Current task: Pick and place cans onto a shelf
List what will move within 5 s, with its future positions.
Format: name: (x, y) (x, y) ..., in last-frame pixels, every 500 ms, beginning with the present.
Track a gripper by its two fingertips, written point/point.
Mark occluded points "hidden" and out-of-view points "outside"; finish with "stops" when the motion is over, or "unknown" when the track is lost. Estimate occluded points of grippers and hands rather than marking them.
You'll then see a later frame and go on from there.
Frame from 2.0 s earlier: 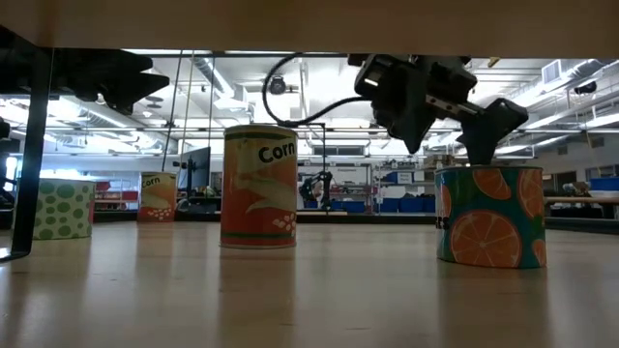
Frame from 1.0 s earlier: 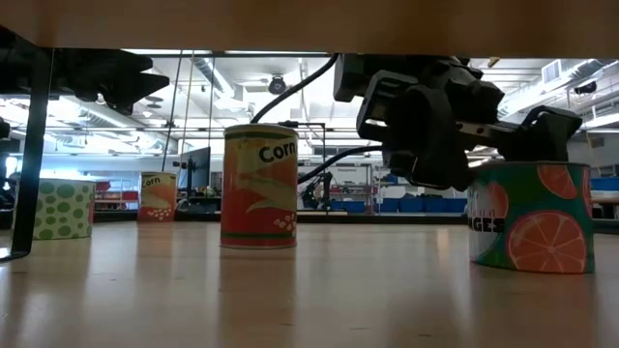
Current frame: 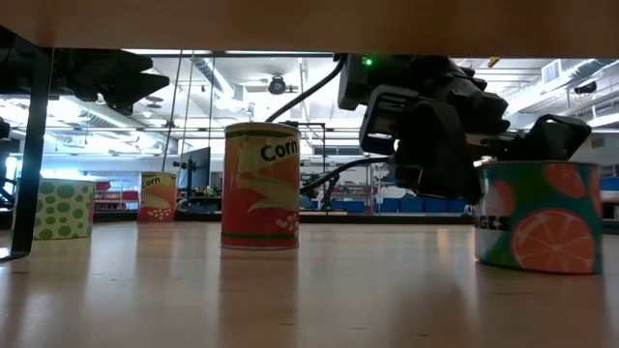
teal oranges can: (538, 217) (505, 216) (473, 215) (442, 215) (428, 214) (420, 212) hidden hidden hidden hidden hidden
robot's right gripper: (449, 195)/(522, 203) (393, 193)/(453, 204) (379, 196)/(456, 215) (386, 194)/(465, 216) (380, 203)/(445, 224) (366, 209)/(437, 230) (383, 177)/(433, 194) (350, 20)/(381, 56) outside outside outside

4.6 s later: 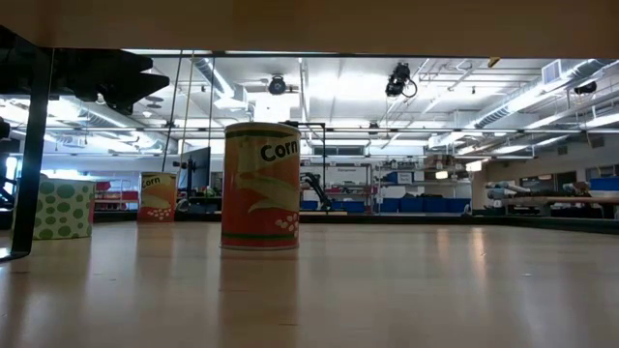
robot's left gripper: (167, 83)/(152, 67) (167, 84)/(152, 68) (167, 84)/(152, 69) (167, 84)/(152, 69) (167, 84)/(152, 68) (167, 84)/(152, 68) (167, 84)/(152, 68) (167, 84)/(152, 69) (167, 84)/(152, 68) (168, 86)/(156, 71) (171, 85)/(163, 56)

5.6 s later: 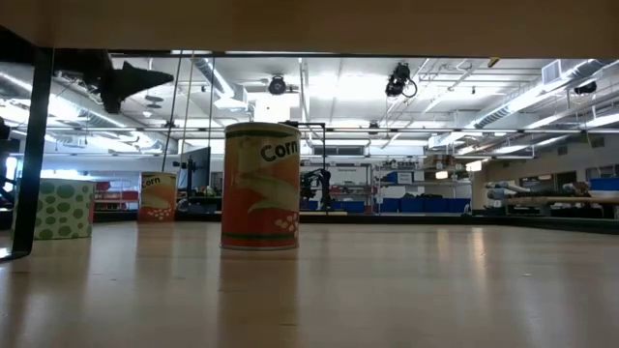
corn can: (157, 197) (157, 197) (157, 197) (157, 197) (157, 197) (155, 197) (158, 197) (154, 197) (154, 197) (169, 166) (198, 98)
robot's left gripper: (172, 78)/(169, 52) (165, 118)/(183, 113) (151, 151)/(183, 144) (139, 165)/(174, 162) (138, 172)/(174, 169) (140, 175)/(176, 174) (143, 174)/(176, 175) (136, 175)/(173, 177) (135, 181)/(171, 182) (142, 169)/(172, 169) (177, 79)/(207, 67)
robot's right gripper: outside outside outside outside/(338, 9) outside/(340, 11) outside/(341, 13) outside/(347, 21) outside/(353, 15) outside/(353, 15) outside/(354, 10) outside/(354, 2)

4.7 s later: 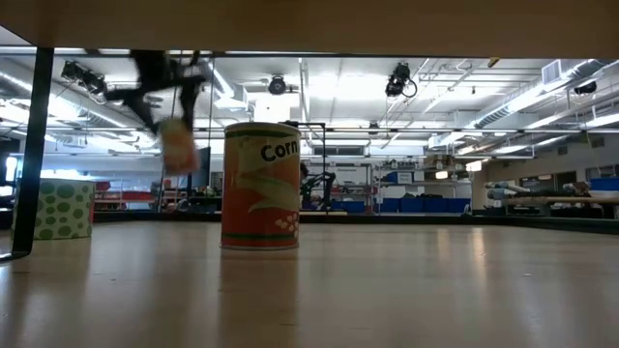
robot's left gripper: (154, 141)/(185, 137) (186, 48)/(218, 29) outside outside outside outside outside outside outside outside outside
robot's right gripper: outside/(356, 4) outside/(356, 0) outside outside outside outside outside outside stops

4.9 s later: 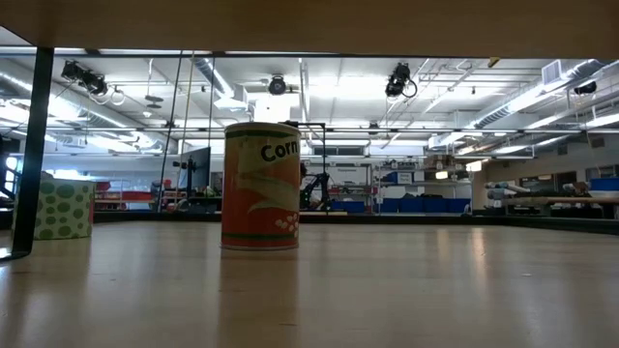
corn can: (261, 187) (261, 187) (261, 187) (261, 187) (261, 187) (261, 187) (261, 187) (260, 186) (262, 184) (278, 186) (290, 191)
robot's left gripper: outside outside outside outside (244, 16)/outside (264, 121)/(223, 110) (271, 135)/(213, 131) (275, 160)/(213, 162) (288, 150)/(219, 151) (306, 148)/(239, 147) (301, 164)/(271, 162)

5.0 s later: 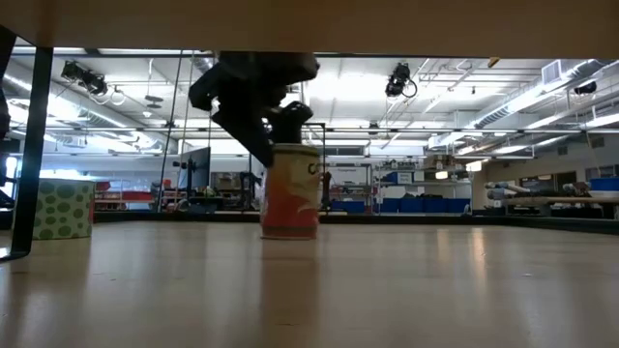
corn can: (291, 191) (262, 190) (263, 191) (267, 194) (267, 194) (256, 181) hidden hidden hidden hidden hidden
robot's left gripper: (299, 164)/(270, 162) (265, 169)/(249, 161) (262, 171)/(250, 164) (262, 172)/(250, 166) (274, 168)/(265, 161) (274, 123)/(266, 110) outside outside outside outside outside

